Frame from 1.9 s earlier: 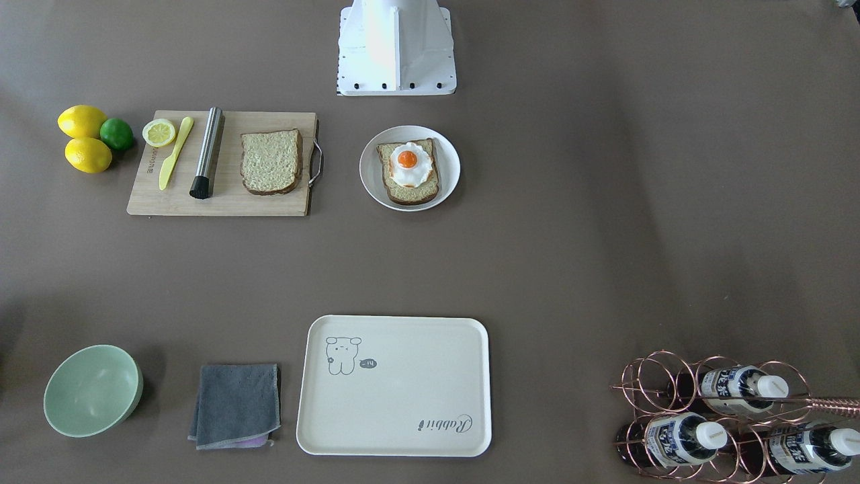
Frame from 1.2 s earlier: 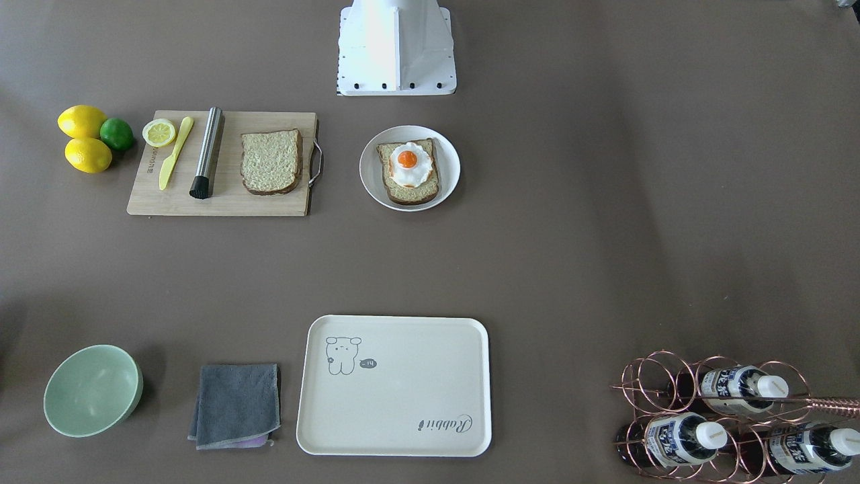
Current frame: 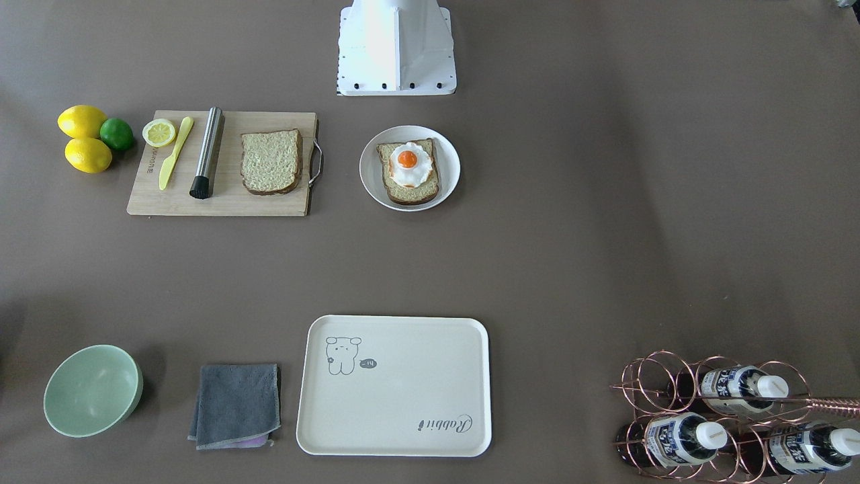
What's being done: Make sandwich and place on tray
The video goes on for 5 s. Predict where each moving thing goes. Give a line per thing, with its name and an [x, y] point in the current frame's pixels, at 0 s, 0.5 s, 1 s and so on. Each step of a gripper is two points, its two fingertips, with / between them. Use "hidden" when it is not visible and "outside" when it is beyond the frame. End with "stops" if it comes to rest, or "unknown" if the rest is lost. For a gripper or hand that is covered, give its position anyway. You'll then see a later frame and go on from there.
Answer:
robot's left gripper: outside outside outside/[857, 171] [804, 208]/[756, 189] [701, 201]/[659, 183] [612, 194]/[572, 178] [578, 191]/[540, 174] [571, 190]/[533, 173] stops
robot's right gripper: outside outside outside outside [89, 173]/[35, 181] [188, 184]/[139, 188] [257, 174]/[212, 179] [259, 169]/[218, 176] [255, 176]/[220, 183] [259, 173]/[225, 179] [265, 169]/[234, 174]

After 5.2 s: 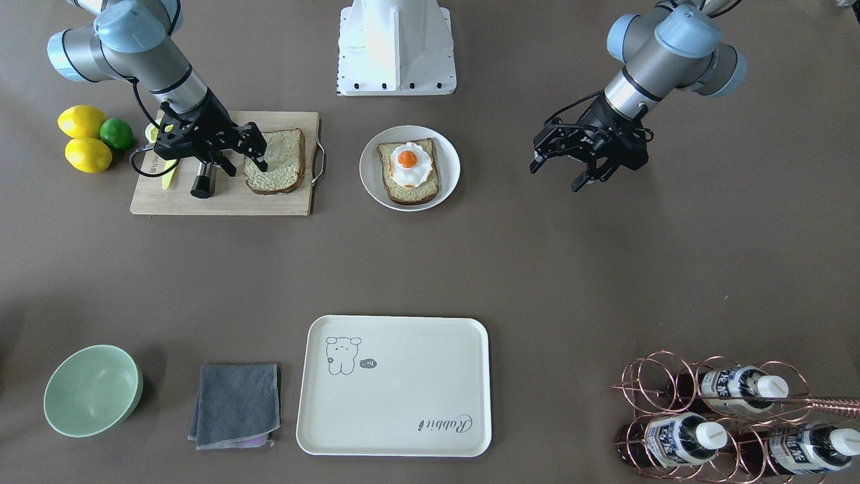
plain bread slice: [274, 161] [278, 160] [286, 158] [318, 151] [350, 143] [381, 147] [412, 156] [418, 158] [418, 160] [415, 162] [411, 165]
robot's right gripper: [266, 170]/[237, 174] [259, 170]/[252, 171] [262, 164]/[258, 165] [278, 156]/[275, 157] [318, 149]/[316, 150] [385, 142]/[382, 143] [401, 158]/[398, 159] [397, 171]/[394, 171] [398, 167]/[395, 168] [398, 165]/[396, 166] [391, 172]/[388, 173]

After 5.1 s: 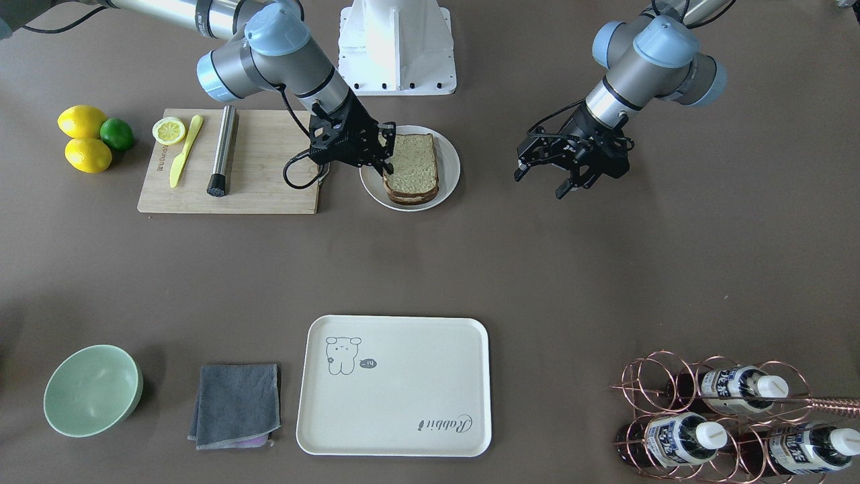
robot's left gripper: [551, 198]/[512, 182] [549, 198]/[511, 182] [542, 193]/[504, 178] [504, 177]/[462, 166] [471, 158]/[430, 147] [461, 152]/[420, 141] [469, 162]/[428, 150] [475, 179]/[438, 169] [472, 181]/[441, 171] [464, 178]/[444, 171] [460, 176]/[444, 171]
robot's right gripper: [391, 172]/[387, 174] [405, 161]/[374, 173] [368, 170]/[327, 181] [278, 209]/[233, 211] [115, 215]/[62, 216] outside outside stops

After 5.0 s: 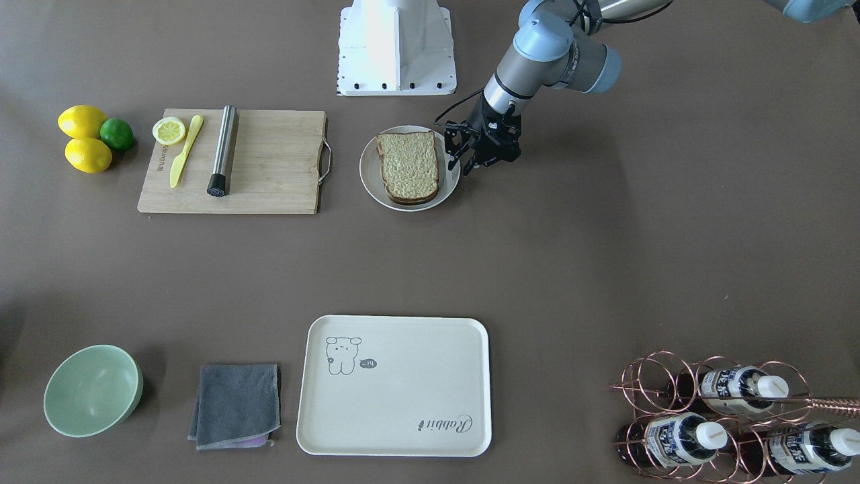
plain bread slice: [408, 165] [407, 156] [408, 157] [408, 163] [401, 208] [391, 266] [382, 322] [383, 370] [384, 384] [386, 390] [388, 397]
white round plate: [410, 168] [410, 164] [410, 165] [411, 169] [406, 211] [399, 266] [392, 320] [394, 367] [394, 380] [395, 386] [395, 391]
egg-topped bread slice: [408, 172] [408, 168] [408, 169] [408, 173] [404, 215] [398, 268] [392, 321] [392, 368] [392, 380] [392, 385] [392, 390]
robot's left gripper: [460, 176]/[444, 171] [454, 175]/[449, 173] [454, 174]/[453, 174] [456, 175]/[454, 175] [462, 200]/[460, 199] [456, 253]/[455, 253] [451, 315]/[449, 315] [451, 357]/[450, 357] [454, 378]/[452, 378] [457, 377]/[434, 379] [487, 345]/[437, 346]

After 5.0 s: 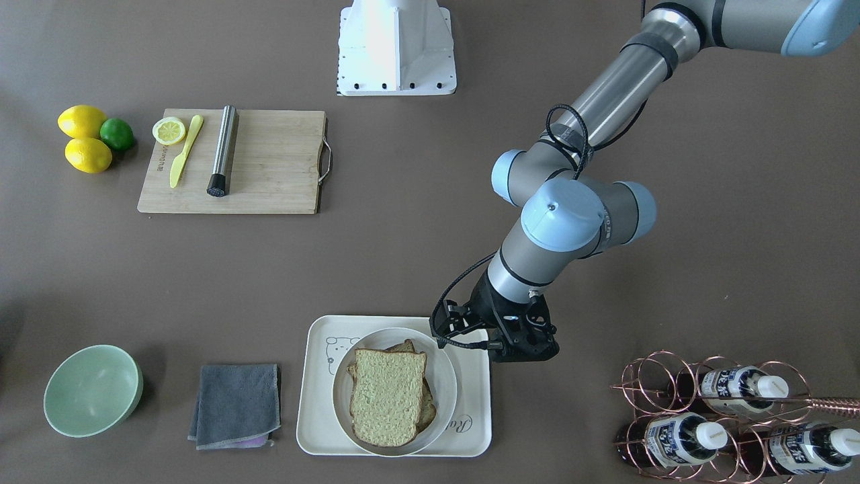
robot's left gripper: [486, 347]/[436, 348] [540, 249]/[491, 246] [675, 190]/[623, 183] [857, 168]/[801, 156] outside outside outside outside stops

